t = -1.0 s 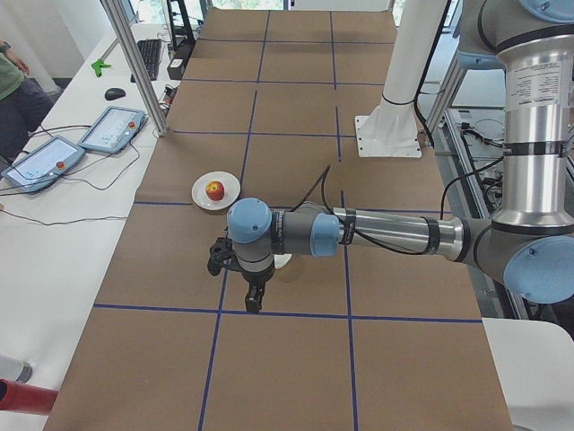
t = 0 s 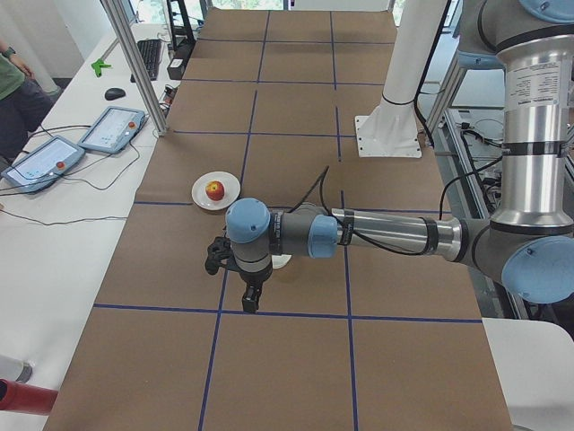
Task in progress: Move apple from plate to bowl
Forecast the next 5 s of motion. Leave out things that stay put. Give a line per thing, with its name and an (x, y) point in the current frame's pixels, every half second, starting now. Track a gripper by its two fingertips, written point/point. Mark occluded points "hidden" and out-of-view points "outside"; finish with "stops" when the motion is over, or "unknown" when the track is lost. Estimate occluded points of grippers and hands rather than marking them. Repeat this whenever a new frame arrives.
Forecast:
red and yellow apple: (214, 190) (214, 190) (214, 190) (214, 190) (214, 190) (214, 190) (214, 190) (214, 190) (213, 188) (210, 184) (216, 174)
black two-finger gripper: (249, 312)/(252, 304) (238, 299)/(240, 291) (223, 238)/(226, 231) (215, 206)/(217, 198) (212, 200)/(214, 191) (209, 194)/(211, 183) (212, 194)/(214, 183) (214, 199)/(216, 188) (213, 198)/(215, 186) (210, 193)/(212, 182) (217, 185)/(219, 173)

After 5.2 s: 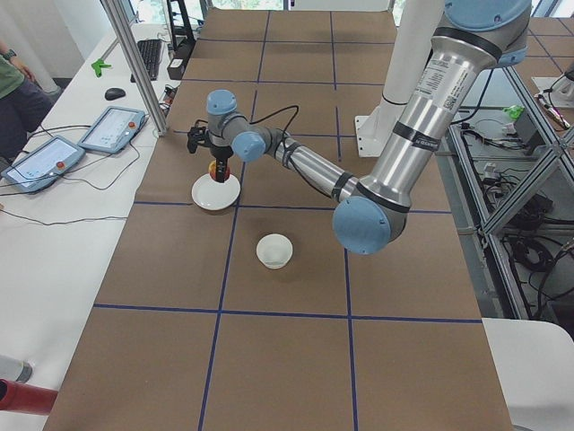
red and yellow apple: (219, 171) (232, 196) (246, 221) (258, 240) (266, 244) (272, 248) (276, 251) (280, 253) stops
black two-finger gripper: (220, 181)/(222, 170) (234, 207)/(235, 195) (247, 233)/(249, 220) (260, 253)/(261, 239) (267, 257)/(269, 244) (271, 259)/(273, 245) (272, 259)/(274, 245) (274, 259)/(276, 245) (266, 263)/(268, 250) (257, 279)/(260, 268) (260, 319)/(263, 309)

